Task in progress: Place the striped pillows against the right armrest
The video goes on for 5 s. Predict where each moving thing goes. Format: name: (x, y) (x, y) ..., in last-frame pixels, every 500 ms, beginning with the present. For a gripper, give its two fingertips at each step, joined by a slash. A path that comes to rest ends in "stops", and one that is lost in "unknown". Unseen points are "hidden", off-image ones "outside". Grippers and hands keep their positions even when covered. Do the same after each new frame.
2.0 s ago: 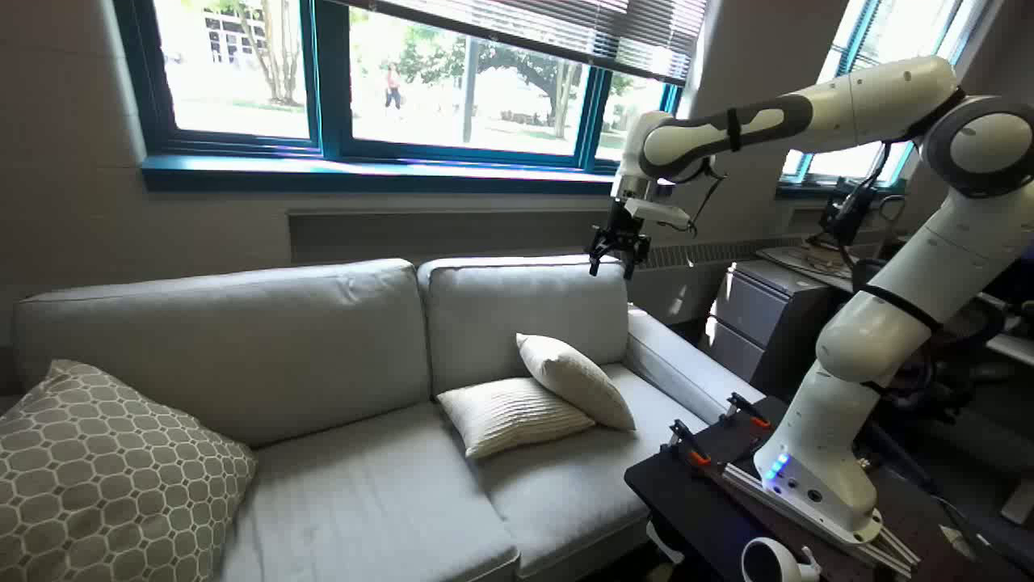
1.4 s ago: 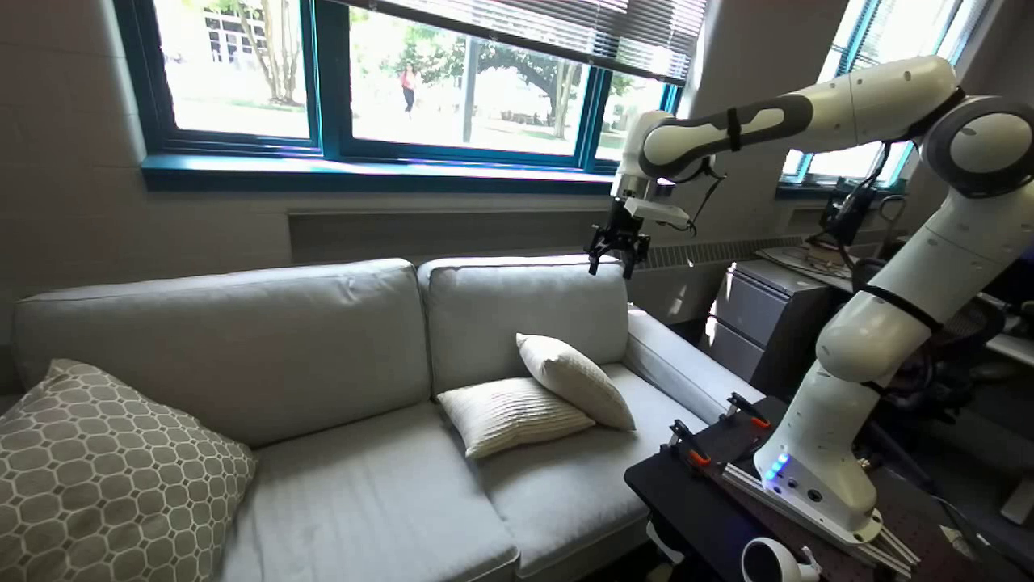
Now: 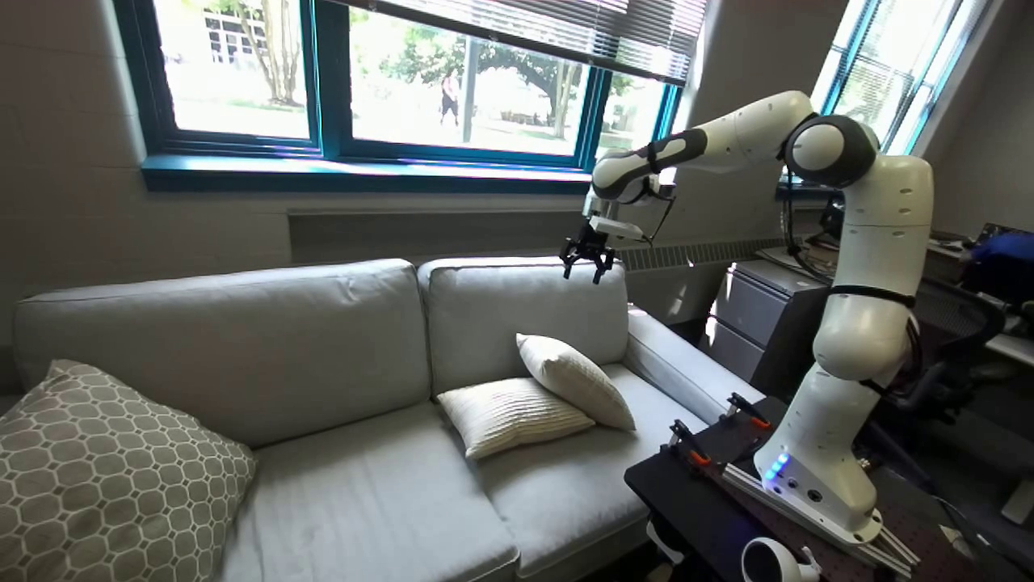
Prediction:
plain white pillow: (577, 382) (577, 382) (577, 382) (577, 382) (577, 382) (578, 382) (582, 386) (584, 382) (585, 378) (594, 376) (615, 378)
gripper: (596, 282)/(569, 277) (593, 284)/(566, 279) (590, 290)/(563, 287) (563, 326)/(536, 325) (553, 342)/(526, 344) (557, 351)/(531, 353) (559, 373)/(532, 378) (568, 370)/(549, 374) (565, 363)/(559, 364) (577, 339)/(576, 339) (607, 335)/(607, 335)

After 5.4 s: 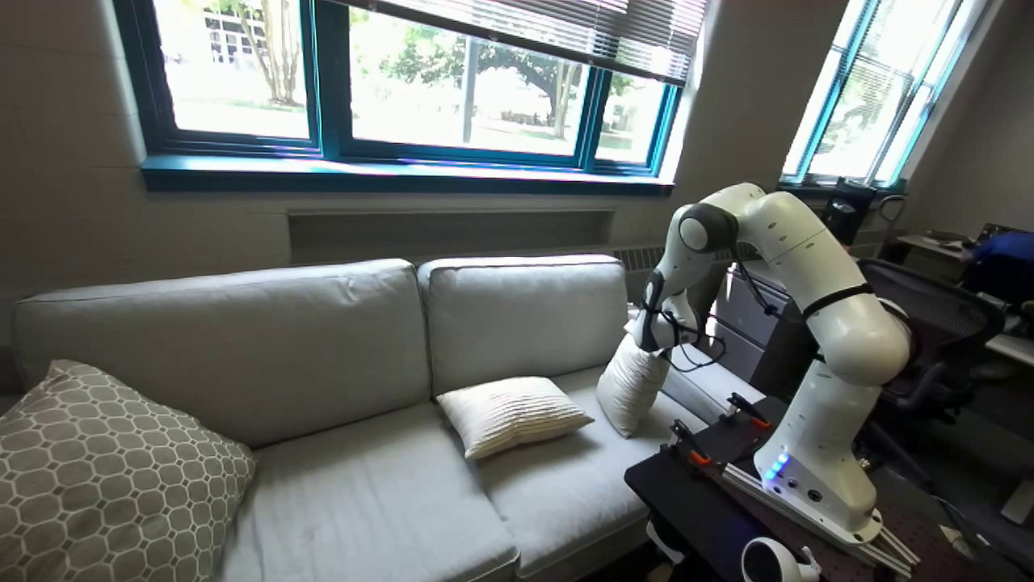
plain white pillow: (632, 380) (636, 389) (622, 372) (625, 372) (652, 387) (666, 395) stops
gripper: (650, 347)/(650, 347) (658, 373)/(658, 373) (634, 372)/(622, 363) (650, 382)/(624, 368) (696, 396)/(669, 384) (712, 401)/(685, 389) (700, 368)/(675, 352) (684, 347)/(658, 331) (666, 356)/(641, 340) (624, 347)/(606, 329) (633, 340)/(622, 323)

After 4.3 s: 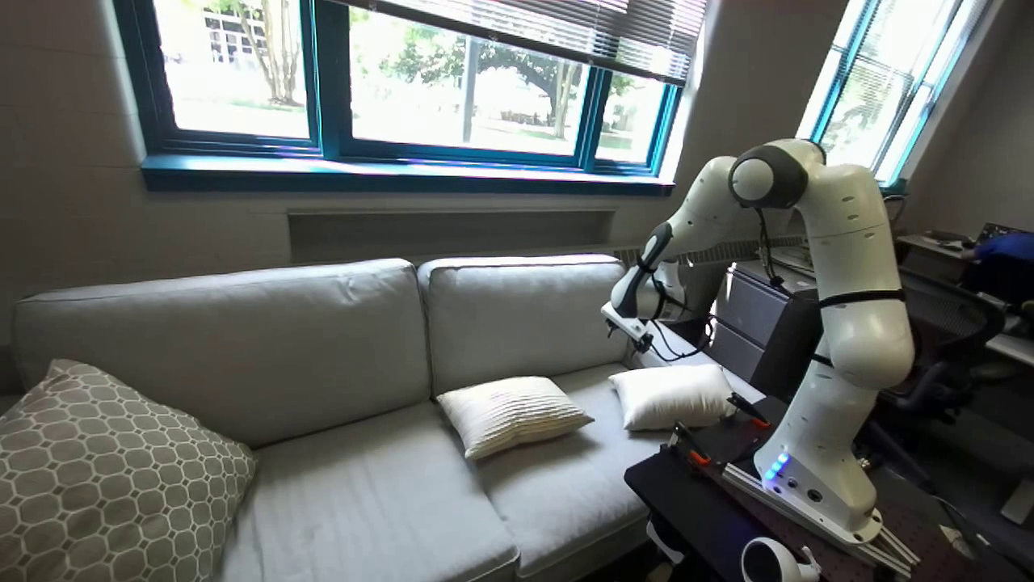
gripper: (632, 354)/(611, 336) (626, 339)/(613, 322) (637, 343)/(629, 328) (635, 345)/(627, 330) (645, 355)/(642, 341) (649, 355)/(648, 343) (650, 355)/(649, 343) (650, 355)/(649, 343) (666, 346)/(664, 334) (723, 326)/(713, 317) (733, 325)/(726, 320)

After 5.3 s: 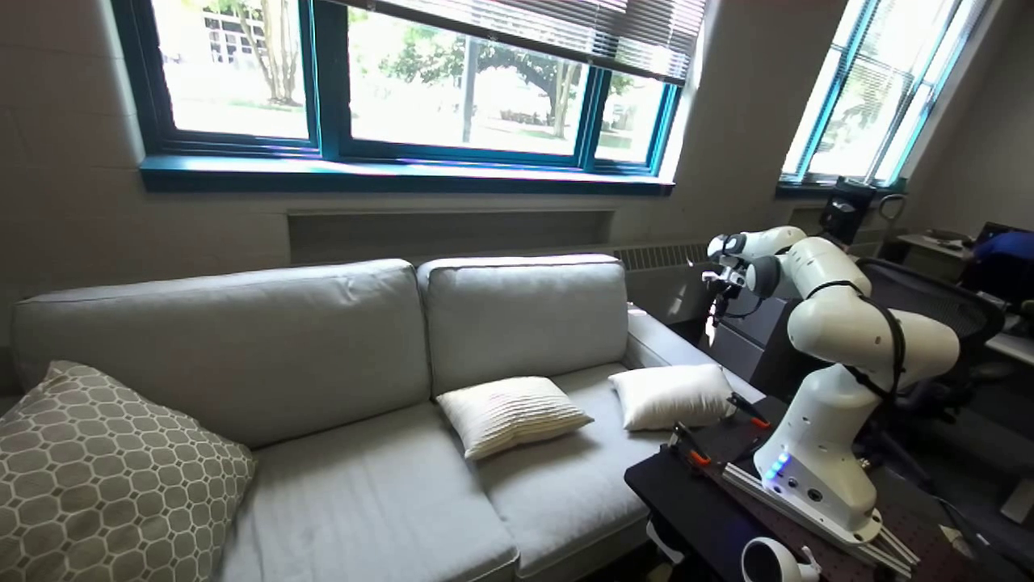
plain white pillow: (670, 398) (670, 398) (670, 398) (671, 398) (674, 400) (674, 398) (664, 389) (654, 379) (655, 366) (680, 373) (675, 371)
gripper: (716, 327)/(716, 322) (709, 330)/(712, 325) (692, 344)/(695, 340) (662, 374)/(664, 368) (670, 387)/(669, 381) (676, 389)/(676, 385) (671, 380)/(671, 380) (647, 356)/(647, 356) (653, 344)/(654, 344) (682, 353)/(684, 352) (682, 355)/(683, 355)

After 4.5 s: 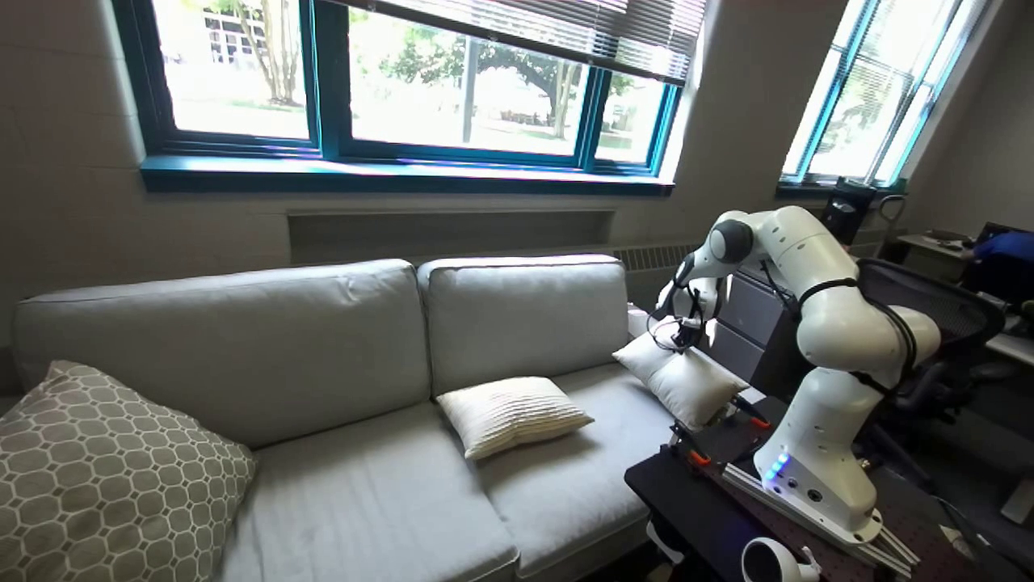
gripper: (681, 352)/(682, 351) (683, 355)/(684, 355) (676, 346)/(677, 346) (670, 343)/(671, 343) (685, 349)/(686, 350) (692, 354)/(693, 354) (680, 349)/(681, 349) (683, 346)/(684, 346) (680, 343)/(686, 343) (670, 336)/(684, 336) (637, 343)/(647, 337)

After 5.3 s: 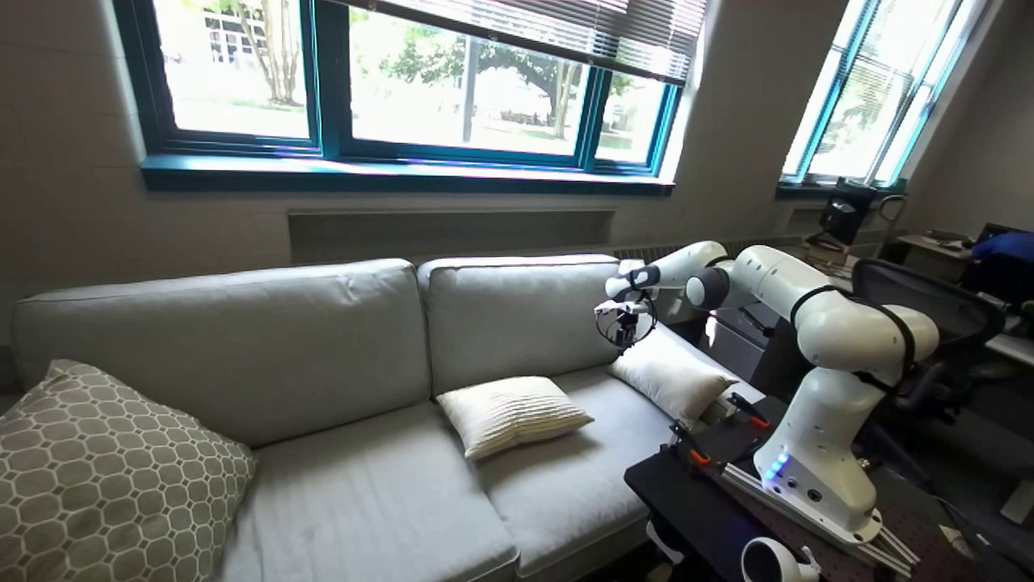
gripper: (622, 354)/(630, 347) (617, 360)/(625, 353) (569, 379)/(576, 379) (531, 393)/(535, 393) (522, 408)/(524, 400) (516, 406)/(518, 397) (512, 402)/(509, 387) (520, 391)/(511, 374) (523, 389)/(513, 373) (520, 391)/(511, 375) (524, 402)/(517, 386)

